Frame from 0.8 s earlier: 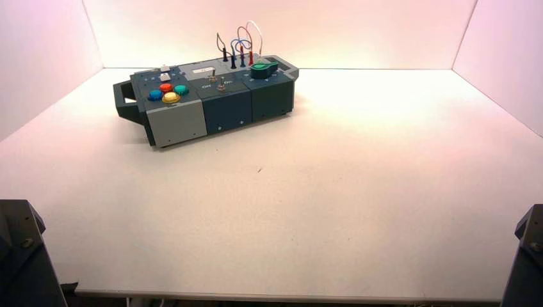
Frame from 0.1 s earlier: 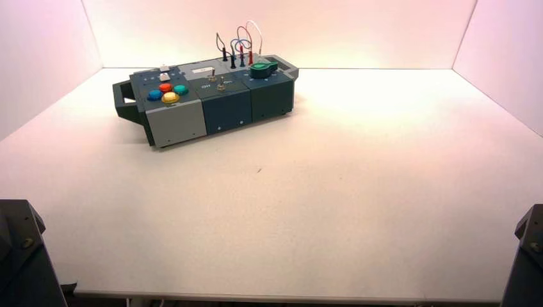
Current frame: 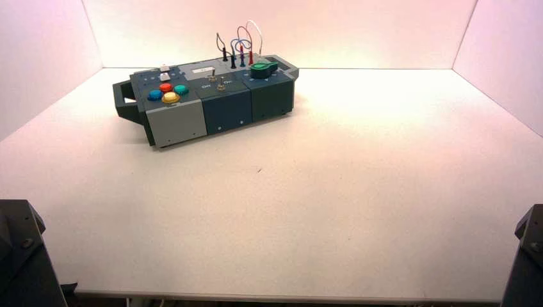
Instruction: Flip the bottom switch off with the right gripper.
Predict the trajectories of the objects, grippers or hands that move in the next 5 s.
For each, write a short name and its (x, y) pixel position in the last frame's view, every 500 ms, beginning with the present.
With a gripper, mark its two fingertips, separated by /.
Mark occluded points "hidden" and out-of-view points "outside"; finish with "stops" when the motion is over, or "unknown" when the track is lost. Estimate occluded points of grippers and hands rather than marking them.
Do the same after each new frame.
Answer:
robot's left gripper: outside (108, 4)/(108, 4) (134, 52)/(134, 52) (139, 81)/(139, 81) stops
robot's right gripper: outside outside outside outside (273, 31)/(273, 31) (252, 58)/(252, 58) (235, 63)/(235, 63) (235, 76)/(235, 76) (227, 73)/(227, 73) (219, 74)/(219, 74) (220, 74)/(221, 74)

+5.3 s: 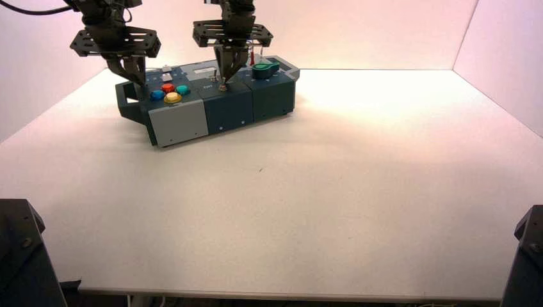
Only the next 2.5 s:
robot's right gripper: (226, 73)/(227, 73) (232, 74)/(233, 74) (230, 77)/(231, 77) (226, 78)/(226, 78) (212, 67)/(212, 67) (223, 60)/(224, 60)

